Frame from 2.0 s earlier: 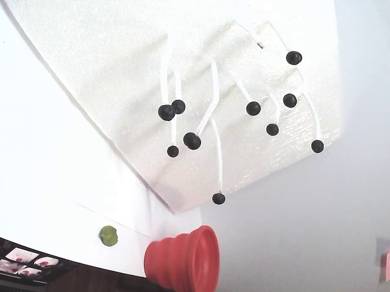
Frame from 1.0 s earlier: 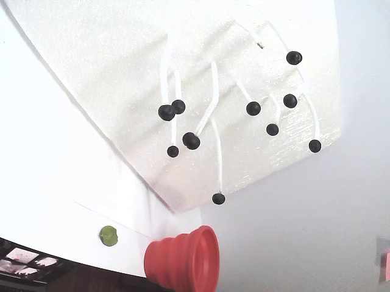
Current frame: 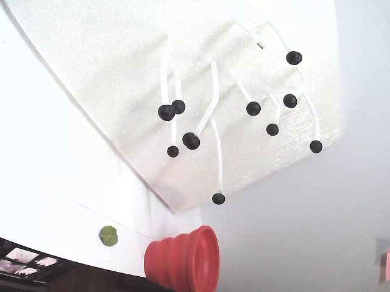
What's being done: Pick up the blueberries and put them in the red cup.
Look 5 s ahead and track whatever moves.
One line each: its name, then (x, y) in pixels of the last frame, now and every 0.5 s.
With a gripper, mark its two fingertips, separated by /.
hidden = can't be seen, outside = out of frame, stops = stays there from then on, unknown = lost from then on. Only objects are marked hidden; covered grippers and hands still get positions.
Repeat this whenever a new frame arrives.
black gripper with pink fingertips: outside outside outside outside outside outside outside outside outside (331, 277)/(342, 286) (312, 257)/(326, 268)

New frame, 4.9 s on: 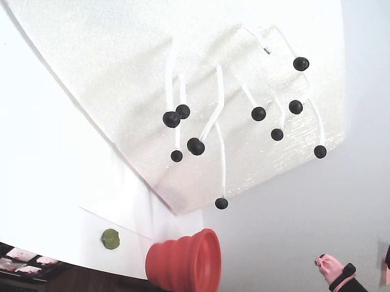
black gripper with pink fingertips: (316, 261)/(330, 271) (294, 242)/(311, 254) (274, 223)/(292, 237) (258, 207)/(278, 221) (238, 196)/(266, 210) (223, 187)/(254, 201) (210, 179)/(242, 191) (195, 172)/(227, 183) (185, 164)/(217, 174) (178, 155)/(210, 165) (175, 147)/(207, 157)

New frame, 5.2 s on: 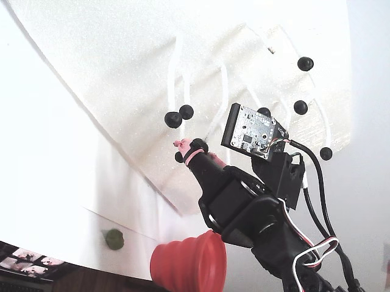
black gripper with pink fingertips: (174, 144)/(206, 154) (178, 138)/(208, 149) (175, 139)/(205, 150) (177, 141)/(205, 151) (181, 146)/(208, 155) (193, 157)/(218, 165) (213, 175)/(233, 184) (237, 201)/(250, 214) (250, 227)/(258, 241) (255, 248)/(263, 262) (263, 259)/(270, 275)

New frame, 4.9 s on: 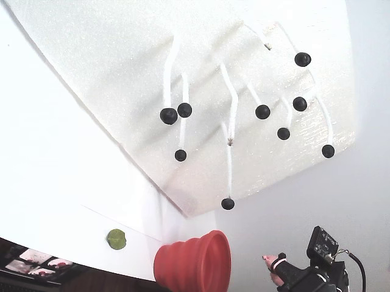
black gripper with pink fingertips: (263, 257)/(270, 273) (262, 268)/(269, 283) (258, 267)/(266, 284) (259, 261)/(269, 279) (271, 245)/(280, 263) (269, 237)/(280, 256) (260, 230)/(274, 246) (251, 222)/(267, 235) (235, 216)/(254, 228) (218, 211)/(241, 220) (217, 201)/(240, 209)

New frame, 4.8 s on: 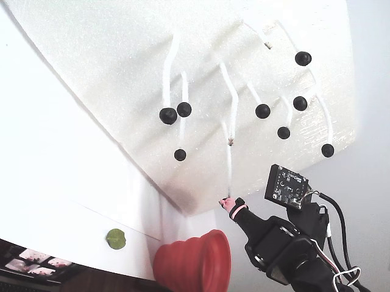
black gripper with pink fingertips: (220, 202)/(242, 211) (212, 199)/(237, 206) (211, 195)/(236, 202) (210, 191)/(235, 199) (211, 191)/(235, 198) (208, 193)/(233, 201) (205, 196)/(231, 203) (206, 195)/(231, 202) (205, 197)/(230, 204) (203, 204)/(227, 209) (219, 212)/(238, 217)

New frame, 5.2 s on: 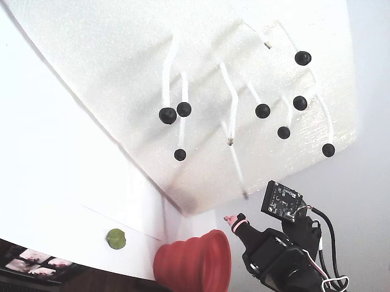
black gripper with pink fingertips: (224, 218)/(240, 224) (244, 241)/(254, 251) (250, 257)/(258, 268) (251, 263)/(259, 276) (247, 260)/(257, 277) (265, 241)/(274, 259) (284, 221)/(291, 240) (281, 205)/(290, 225) (271, 187)/(282, 209) (267, 171)/(280, 194) (265, 155)/(279, 180)

